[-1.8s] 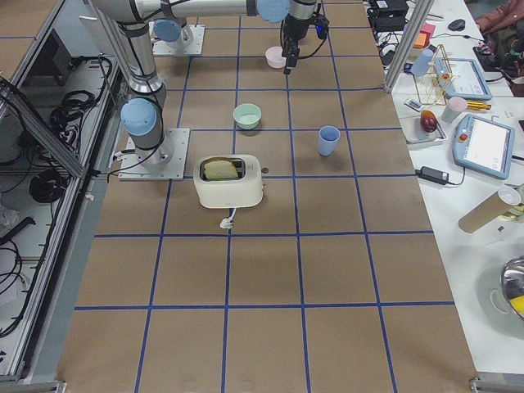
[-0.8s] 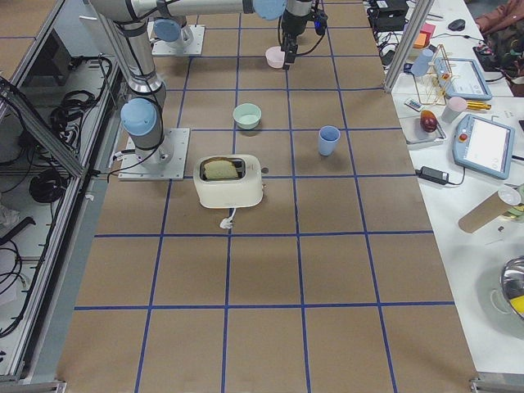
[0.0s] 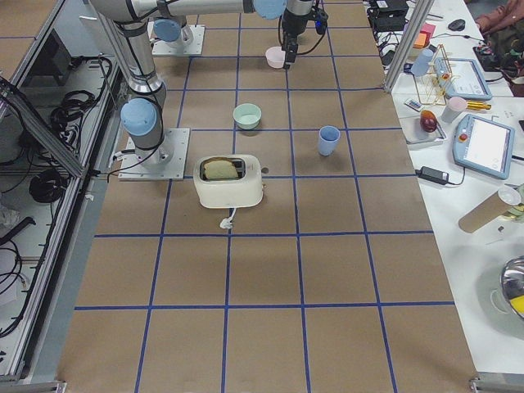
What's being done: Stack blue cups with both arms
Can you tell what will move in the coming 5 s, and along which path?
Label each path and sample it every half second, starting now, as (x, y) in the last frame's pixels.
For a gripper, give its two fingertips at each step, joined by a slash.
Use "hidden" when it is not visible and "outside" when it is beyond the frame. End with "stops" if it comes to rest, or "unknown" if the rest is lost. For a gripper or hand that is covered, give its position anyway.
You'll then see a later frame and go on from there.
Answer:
blue cup: (328, 141) (328, 141) (328, 141) (328, 141) (328, 141) (328, 141) (328, 141) (326, 141) (324, 141) (325, 134) (329, 114)
blue cup: hidden hidden hidden hidden hidden (297, 27) (304, 31) (307, 48) (310, 64) (313, 75) hidden
left gripper: outside outside outside outside outside (300, 27)/(300, 22) (307, 31)/(307, 26) (310, 46)/(310, 42) (313, 62)/(313, 57) (315, 66)/(315, 61) (317, 46)/(317, 41)
right gripper: (287, 69)/(287, 63) (287, 68)/(288, 63) (288, 70)/(289, 64) (302, 88)/(303, 82) (326, 117)/(326, 110) (340, 142)/(339, 134) (340, 153)/(336, 143) (335, 151)/(332, 144) (330, 150)/(328, 144) (330, 142)/(329, 137) (333, 121)/(332, 116)

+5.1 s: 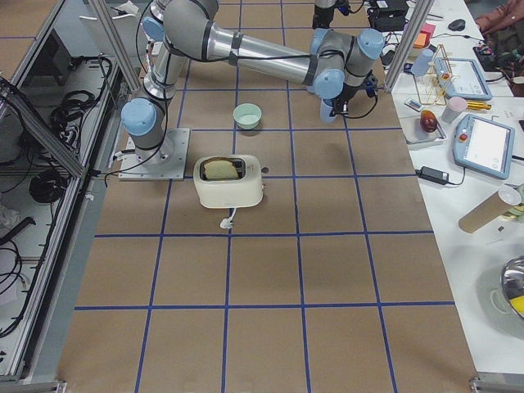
blue cup: (329, 109) (321, 78) (315, 57) (315, 57) (315, 56) (317, 57) (316, 65) stops
right gripper: (333, 115)/(332, 111) (323, 84)/(322, 79) (315, 62)/(315, 57) (314, 63)/(314, 58) (314, 63)/(314, 58) (317, 64)/(317, 59) (317, 68)/(317, 62) (318, 69)/(318, 63) (321, 68)/(321, 62) (311, 68)/(312, 62) (298, 68)/(299, 62)

